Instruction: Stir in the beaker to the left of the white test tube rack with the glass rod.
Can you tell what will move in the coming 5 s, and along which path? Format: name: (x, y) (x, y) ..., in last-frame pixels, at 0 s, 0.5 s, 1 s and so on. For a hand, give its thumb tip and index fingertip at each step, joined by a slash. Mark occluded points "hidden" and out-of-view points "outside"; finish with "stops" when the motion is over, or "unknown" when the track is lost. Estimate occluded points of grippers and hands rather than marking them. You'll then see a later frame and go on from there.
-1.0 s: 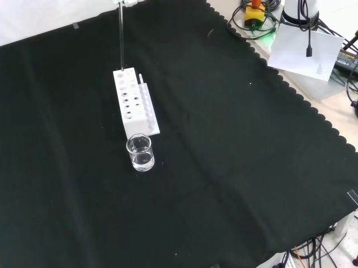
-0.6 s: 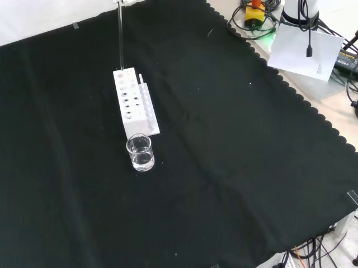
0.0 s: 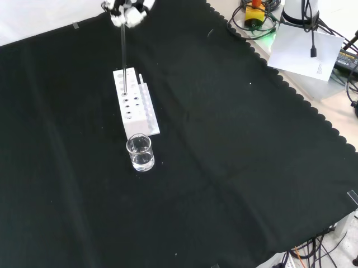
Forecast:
glass rod: (124, 54) (132, 72) (134, 87) (135, 98) (136, 111) (137, 123) (138, 128) (139, 134) (130, 127) (142, 126) (141, 131)
five-fingered robot hand: (129, 23)/(120, 22) (137, 43)/(128, 43) (139, 57)/(130, 58) (139, 71)/(131, 72) (138, 83)/(130, 86) (140, 98)/(132, 101) (141, 104)/(133, 108) (142, 110)/(135, 114) (133, 102)/(125, 105) (145, 99)/(138, 103) (144, 105)/(136, 109)

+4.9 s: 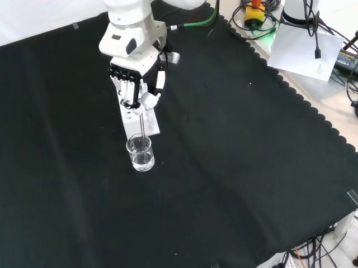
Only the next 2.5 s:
glass rod: (143, 132) (134, 126) (145, 122) (144, 122) stops
five-fingered robot hand: (146, 107)/(138, 111) (136, 100)/(129, 104) (149, 95)/(141, 99) (147, 96)/(140, 99) stops

